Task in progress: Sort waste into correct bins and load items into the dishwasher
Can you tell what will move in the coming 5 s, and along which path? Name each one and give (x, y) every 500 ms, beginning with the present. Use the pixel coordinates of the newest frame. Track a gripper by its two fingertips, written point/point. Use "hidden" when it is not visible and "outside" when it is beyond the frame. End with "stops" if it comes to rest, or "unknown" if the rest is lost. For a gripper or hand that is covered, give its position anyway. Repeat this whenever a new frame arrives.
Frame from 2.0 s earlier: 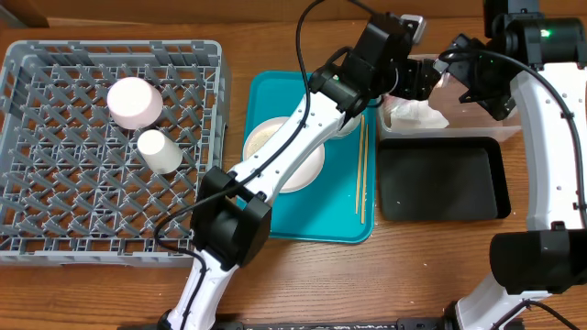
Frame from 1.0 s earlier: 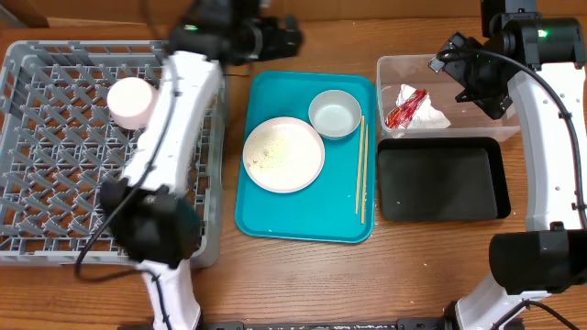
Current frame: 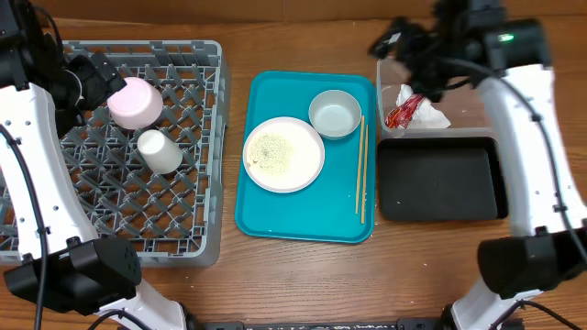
robot's right gripper: (358, 56)/(397, 83) (290, 106)/(334, 111) (291, 93)/(334, 99) (306, 95)/(330, 99) (312, 98)/(330, 102) (306, 105)/(323, 109) (305, 112)/(316, 114) (301, 112)/(321, 115) (302, 95)/(346, 103) (326, 82)/(376, 94) (487, 79)/(539, 114)

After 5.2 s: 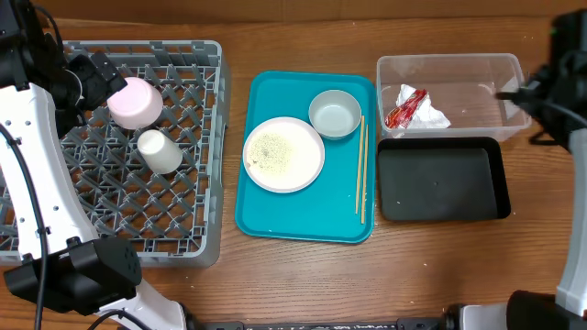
small grey bowl: (335, 114) (335, 114) (335, 114) hidden hidden hidden hidden hidden hidden (234, 48) (187, 41)
white plate with crumbs: (283, 155) (283, 155) (283, 155) (283, 155) (283, 155) (283, 155) (283, 155) (283, 162) (283, 172) stops
robot's left gripper: (80, 119)/(121, 85) (80, 115)/(119, 80) (200, 97)/(235, 73) (309, 93)/(349, 106) (334, 117)/(361, 138) (342, 122)/(360, 140) (335, 135)/(349, 151) (340, 134)/(341, 134) (325, 106)/(325, 106) (239, 28)/(239, 28) (177, 27)/(177, 27)
robot's right gripper: (539, 101)/outside (580, 111)/outside stops

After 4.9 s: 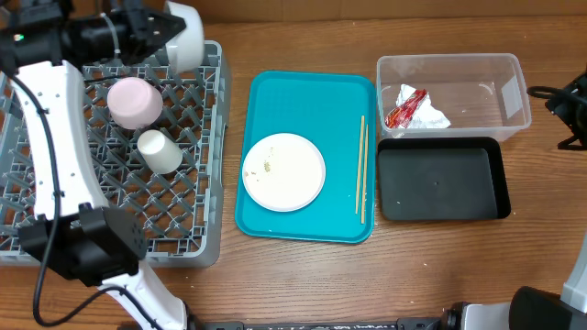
small grey bowl: (184, 38) (200, 53) (209, 61) (203, 64) (199, 64) (168, 60) (121, 92) (109, 109) (101, 104) (102, 112) (94, 117)
robot's left gripper: (182, 25)/(182, 24) (193, 38)/(193, 38) (207, 45)/(207, 45) (197, 46)/(197, 46) (193, 46)/(193, 46) (160, 42)/(160, 42) (115, 73)/(115, 73) (96, 99)/(96, 98) (91, 93)/(91, 93) (84, 102)/(84, 102) (83, 106)/(83, 106)

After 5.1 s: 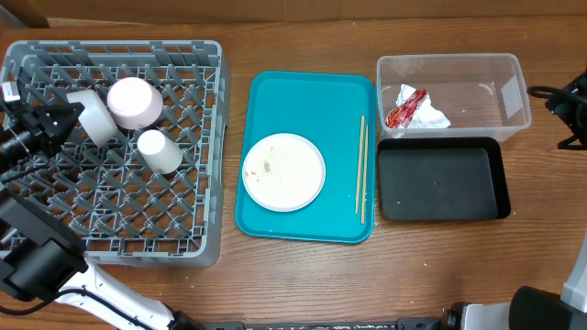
small grey bowl: (93, 117) (98, 110) (105, 100) (105, 99) (105, 99) (105, 99) (105, 99) (107, 103) (108, 108) (114, 92) (93, 89)
robot's left gripper: (83, 106)/(83, 106) (84, 107)/(84, 106) (80, 126)/(79, 120) (88, 116)/(87, 110) (137, 82)/(164, 74) (111, 90)/(137, 84) (126, 105)/(149, 100) (124, 108)/(127, 107) (130, 102)/(131, 102) (130, 76)/(130, 76) (99, 88)/(99, 88)

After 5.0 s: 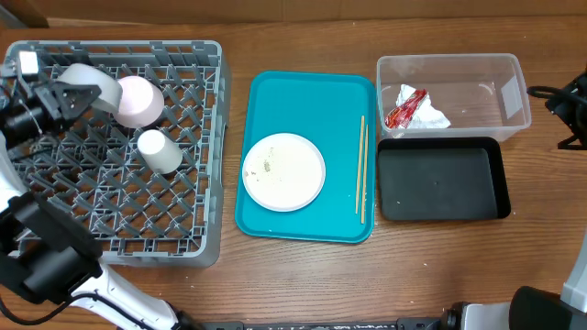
small grey bowl: (92, 89) (72, 98) (77, 101) (75, 104) (80, 108) (89, 111) (103, 101) (105, 99) (105, 99) (105, 99) hidden
robot's left gripper: (98, 90)/(98, 90) (73, 101)/(73, 101) (80, 108)/(80, 108) (79, 108)/(79, 108) (87, 116)/(87, 115) (87, 118)/(87, 116) (78, 135)/(77, 132) (98, 98)/(115, 89) (120, 90)/(153, 86) (114, 107)/(142, 102) (140, 104)/(140, 104)

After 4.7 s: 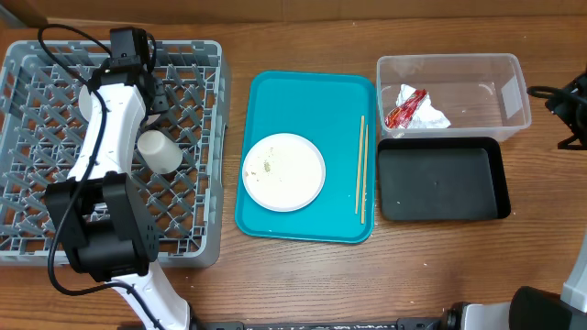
small grey bowl: (106, 99) hidden (77, 107) (92, 110) (85, 121) (83, 129) (83, 136) (83, 138) (84, 146) stops
robot's left gripper: (127, 108)/(151, 103) (139, 100)/(139, 100) (87, 92)/(87, 91) (92, 101)/(92, 101) (79, 113)/(78, 112) (80, 143)/(74, 128) (35, 121)/(37, 117) (75, 115)/(75, 115) (74, 147)/(74, 147) (70, 144)/(70, 144) (81, 132)/(110, 91)

